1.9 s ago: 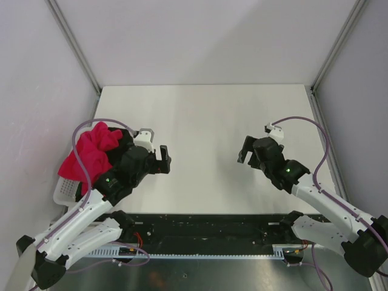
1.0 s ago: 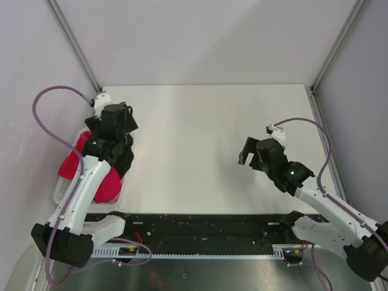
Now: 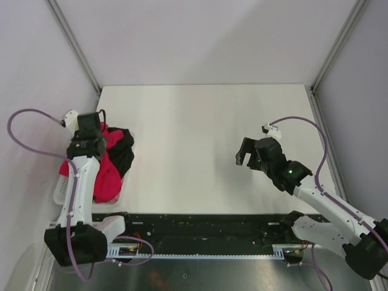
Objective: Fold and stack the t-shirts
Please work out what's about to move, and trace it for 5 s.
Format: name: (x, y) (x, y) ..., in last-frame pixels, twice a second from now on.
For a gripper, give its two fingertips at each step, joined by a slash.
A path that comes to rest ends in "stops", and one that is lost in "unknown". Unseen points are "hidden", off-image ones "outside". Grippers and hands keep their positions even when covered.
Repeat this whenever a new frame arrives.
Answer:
red t-shirt: (93, 162) (150, 143) (194, 138) (216, 152) (226, 158) (226, 158) (229, 153) (234, 145) (236, 141) stops
robot's left gripper: (96, 143)/(96, 143) (131, 100)/(131, 100) (197, 117)/(216, 120) (164, 148)/(182, 147) (152, 155)/(169, 151) (153, 156)/(169, 151) (161, 156)/(176, 152) (203, 175)/(216, 176) (212, 174)/(224, 175) (192, 162)/(205, 163) (190, 155)/(202, 155)
robot's right gripper: (237, 156)/(257, 159) (238, 144)/(258, 148) (247, 140)/(267, 146) (217, 167)/(236, 166) (193, 186)/(209, 181) (194, 189)/(204, 186) (212, 139)/(212, 139) (254, 103)/(254, 103) (262, 98)/(262, 98) stops

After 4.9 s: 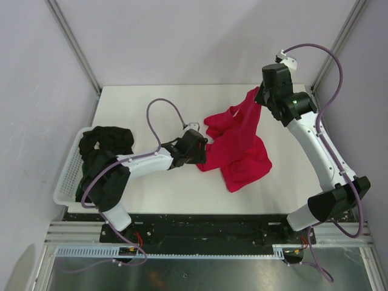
red t-shirt: (238, 142) (237, 142) (237, 142) (237, 142) (235, 134) (238, 133) (232, 126) (225, 119) (222, 128) (221, 131) (220, 132)
robot's left gripper: (192, 157)/(205, 157) (186, 144)/(197, 142) (188, 148)/(197, 146) (192, 146)/(192, 146) (156, 103)/(156, 103) (148, 109)/(148, 109) (157, 46)/(157, 46) (142, 70)/(142, 70) (155, 157)/(155, 157) (153, 154)/(154, 154) (152, 160)/(153, 159)
robot's right gripper: (262, 95)/(262, 95) (263, 96)/(263, 96) (266, 98)/(266, 98) (268, 98)/(268, 98) (293, 85)/(293, 85) (293, 91)/(293, 91) (286, 55)/(286, 55) (298, 75)/(298, 75) (267, 154)/(276, 163) (251, 146)/(261, 151) (251, 143)/(258, 146)

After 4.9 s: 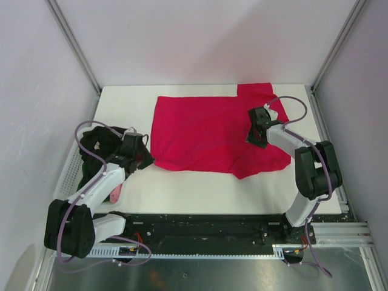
robot's left gripper: (152, 160)/(153, 159) (152, 163)/(152, 163) (150, 164)/(151, 164) (149, 167)/(150, 166) (148, 168)/(149, 167) (148, 168)/(148, 168) (147, 168)/(148, 168) (147, 168)/(147, 168) (147, 170)/(147, 170) (145, 175)/(151, 170) (144, 181)/(150, 177)
robot's right gripper: (251, 142)/(258, 145) (251, 145)/(258, 148) (253, 147)/(256, 148) (263, 141)/(263, 141) (251, 145)/(257, 147) (250, 146)/(256, 148) (253, 149)/(257, 150) (262, 148)/(262, 148) (282, 147)/(282, 147) (292, 167)/(292, 167) (295, 175)/(295, 175)

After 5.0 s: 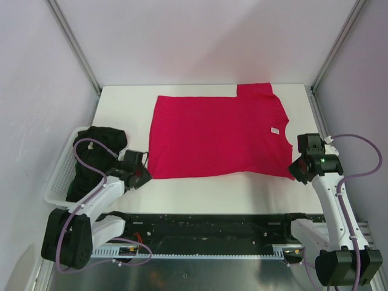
red t-shirt: (219, 134) (219, 134) (219, 134) (219, 132) (221, 130) (221, 127) (221, 125) stops
robot's left gripper: (144, 182)/(149, 178) (148, 177)/(153, 174) (146, 179)/(150, 176) (147, 172)/(147, 172) (153, 144)/(153, 144) (153, 136)/(153, 136) (150, 135)/(150, 135) (150, 131)/(150, 131) (152, 130)/(152, 130) (143, 136)/(154, 131) (146, 152)/(151, 149)
robot's right gripper: (295, 175)/(295, 175) (292, 172)/(292, 172) (292, 171)/(292, 171) (292, 167)/(292, 167) (277, 140)/(277, 140) (275, 121)/(275, 121) (282, 117)/(282, 117) (285, 113)/(285, 113) (282, 115)/(282, 115) (275, 110)/(285, 115) (291, 146)/(296, 150)

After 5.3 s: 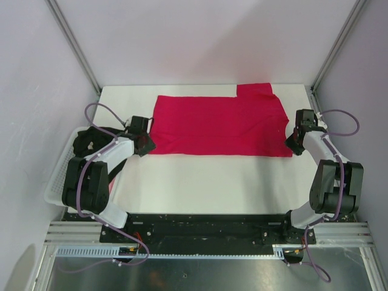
red t-shirt: (221, 123) (221, 123) (221, 123) (221, 123) (222, 124) (225, 129) (226, 144) (227, 149) stops
robot's left gripper: (147, 151)/(152, 149) (147, 151)/(151, 148) (146, 152)/(151, 148) (147, 153)/(152, 150) (150, 149)/(150, 149) (148, 151)/(148, 151) (145, 173)/(145, 173) (139, 161)/(146, 157) (147, 159)/(153, 157) stops
robot's right gripper: (289, 147)/(294, 152) (287, 151)/(291, 156) (286, 153)/(291, 158) (286, 153)/(292, 158) (289, 153)/(290, 154) (296, 161)/(297, 162) (300, 180)/(301, 181) (292, 161)/(299, 169) (269, 153)/(278, 158) stops

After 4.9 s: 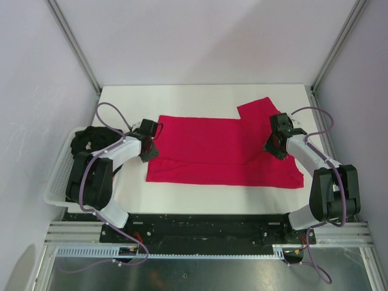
robot's left gripper: (149, 159)/(153, 157) (150, 158)/(155, 156) (152, 159)/(153, 158) (152, 157)/(152, 157) (147, 158)/(154, 155) (146, 153)/(154, 149) (149, 151)/(157, 147) stops
robot's right gripper: (268, 152)/(276, 156) (268, 152)/(276, 157) (268, 152)/(276, 157) (268, 152)/(276, 157) (267, 150)/(276, 153) (266, 154)/(275, 156) (273, 162)/(277, 163) (272, 169)/(276, 171) (262, 154)/(268, 156) (262, 157)/(266, 159) (263, 154)/(263, 154)

